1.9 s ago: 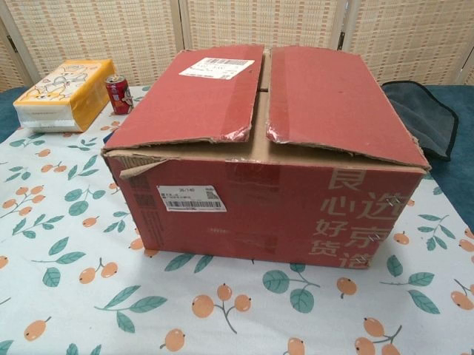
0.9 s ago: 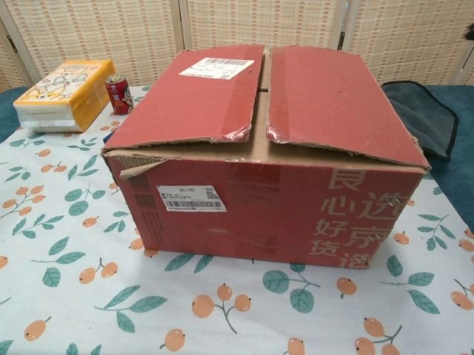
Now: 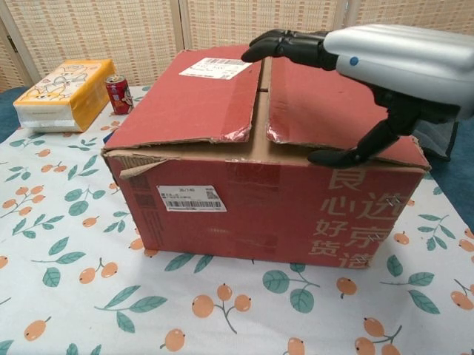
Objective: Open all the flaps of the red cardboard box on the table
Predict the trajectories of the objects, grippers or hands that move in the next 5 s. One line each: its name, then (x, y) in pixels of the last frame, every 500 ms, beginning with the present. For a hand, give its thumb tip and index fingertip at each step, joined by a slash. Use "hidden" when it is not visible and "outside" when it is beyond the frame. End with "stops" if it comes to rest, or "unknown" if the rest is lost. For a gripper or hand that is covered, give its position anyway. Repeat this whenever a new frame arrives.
left robot hand: outside outside outside outside outside outside (23, 138)/(68, 25) (150, 153)/(201, 58) (207, 155)/(255, 70) (231, 151)/(277, 68) (231, 121)/(278, 29)
right robot hand: (309, 157)/(243, 58) (267, 149)/(210, 61) (301, 108)/(249, 17) outside outside outside outside outside outside outside outside

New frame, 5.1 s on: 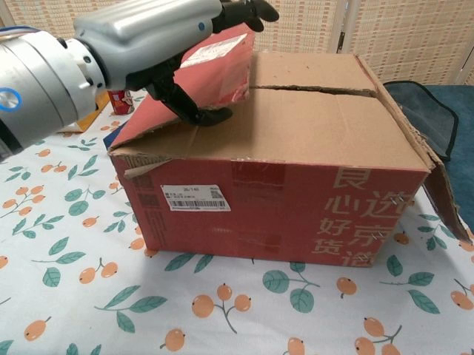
left robot hand: (231, 112)/(278, 17) (210, 76)/(256, 0) (169, 34)/(204, 0) (85, 30)/(108, 0) outside outside outside outside outside outside outside
right robot hand: outside outside outside outside outside outside (384, 66)/(352, 0) (321, 92)/(299, 28) (319, 84)/(297, 25) (315, 26)/(295, 0) outside

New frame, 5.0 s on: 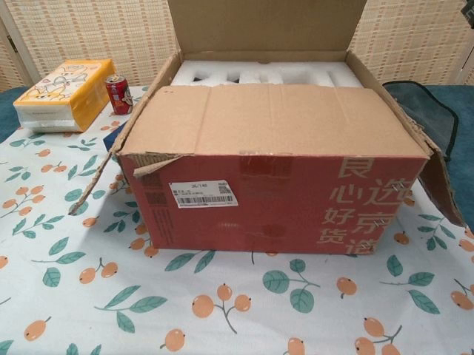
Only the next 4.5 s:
right robot hand: outside outside (319, 1)/(302, 0) (350, 10)/(337, 0) (343, 50)/(329, 24) (334, 67)/(318, 37) (335, 55)/(314, 30) (347, 10)/(322, 0) outside (400, 7)/(381, 0)

